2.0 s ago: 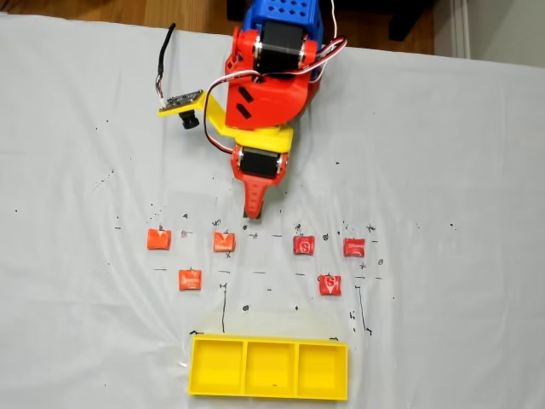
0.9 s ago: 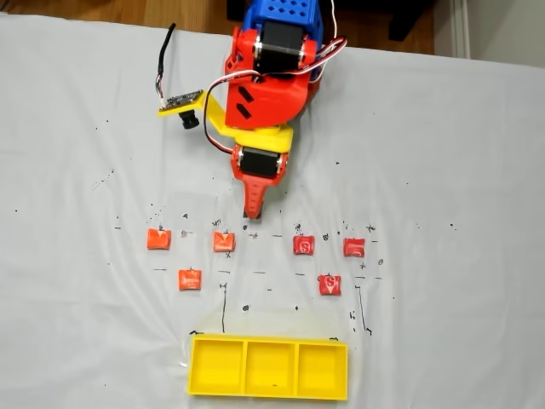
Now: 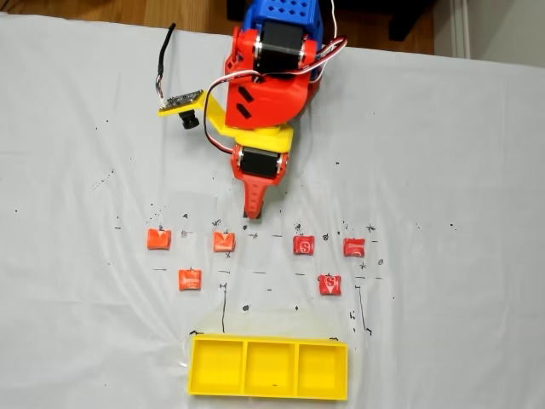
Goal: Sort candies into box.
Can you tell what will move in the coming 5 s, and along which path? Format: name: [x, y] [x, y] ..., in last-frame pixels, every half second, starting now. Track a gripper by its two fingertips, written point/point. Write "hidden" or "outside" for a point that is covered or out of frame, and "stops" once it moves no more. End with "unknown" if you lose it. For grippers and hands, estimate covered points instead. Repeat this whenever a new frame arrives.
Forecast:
gripper: [270, 213]/[270, 213] [274, 215]/[274, 215] [296, 193]/[296, 193] [324, 192]/[324, 192] [386, 193]/[386, 193] [402, 231]/[401, 231] [404, 254]/[367, 260] [408, 264]/[352, 274] [400, 268]/[338, 280] [399, 274]/[342, 286] [402, 271]/[387, 274]

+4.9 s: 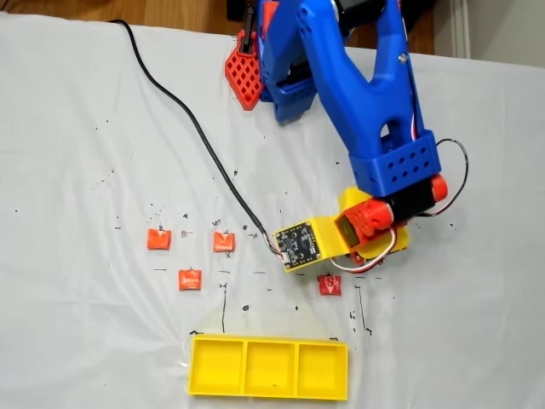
gripper: [402, 271]/[387, 275] [392, 300]/[374, 303] [368, 374]/[347, 375] [363, 392]/[344, 393] [363, 398]/[326, 400] [361, 389]/[309, 391] [376, 339]/[376, 339] [379, 302]/[345, 309] [372, 313]/[329, 321] [371, 319]/[328, 328] [373, 327]/[356, 330]

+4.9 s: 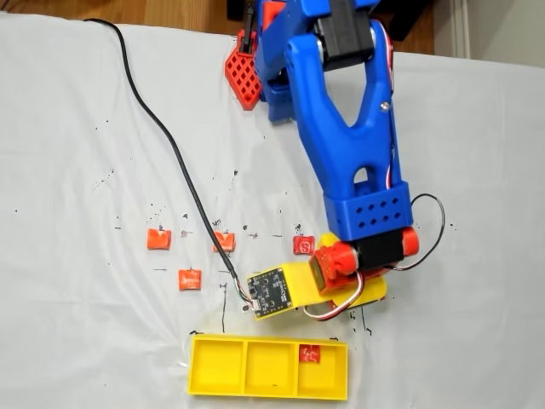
gripper: [373, 326]/[355, 330] [362, 339]/[343, 342] [312, 393]/[290, 393] [303, 395]/[283, 395] [303, 396]/[243, 397] [303, 383]/[297, 384] [323, 296]/[323, 296] [322, 260]/[278, 269] [331, 267]/[274, 281] [334, 269]/[289, 281] [333, 269]/[318, 273]

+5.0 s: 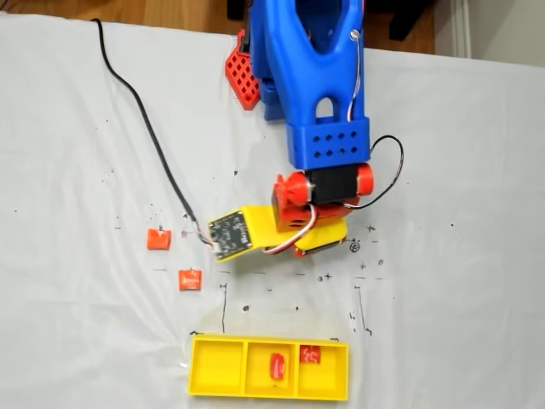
gripper: [333, 269]/[318, 273] [280, 344]/[260, 344] [242, 387]/[224, 386] [242, 391]/[225, 390] [242, 394]/[179, 391] [244, 376]/[243, 376] [236, 290]/[236, 290] [235, 264]/[191, 270] [230, 262]/[179, 271] [239, 268]/[190, 277] [239, 270]/[191, 280]

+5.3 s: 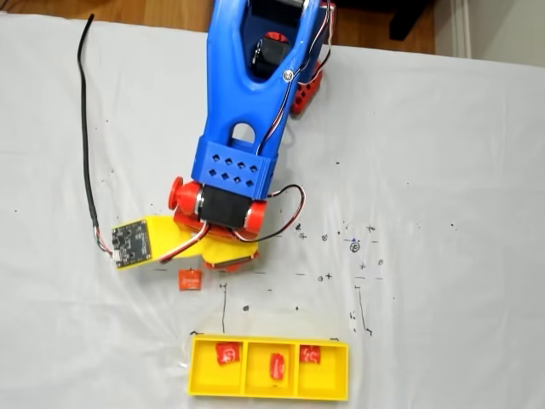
gripper: [238, 276]/[204, 283] [238, 277]/[221, 280] [258, 296]/[238, 297] [318, 348]/[297, 348] [352, 391]/[331, 391] [363, 393]/[343, 395] [362, 396]/[315, 401] [361, 390]/[303, 395] [334, 367]/[333, 367] [250, 317]/[250, 317] [205, 297]/[172, 302]

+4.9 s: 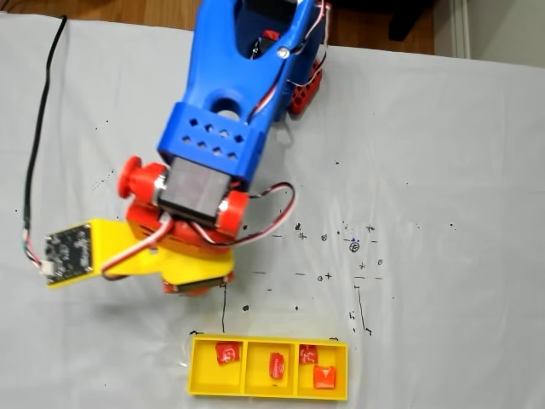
gripper: [214, 297]/[200, 300] [194, 294]/[134, 304] [196, 301]/[130, 313] [195, 299]/[130, 312] [195, 303]/[133, 316] [201, 304]/[156, 315] [202, 316]/[186, 318] [230, 342]/[211, 341] [281, 370]/[262, 369] [296, 397]/[277, 397] [295, 391]/[276, 392]

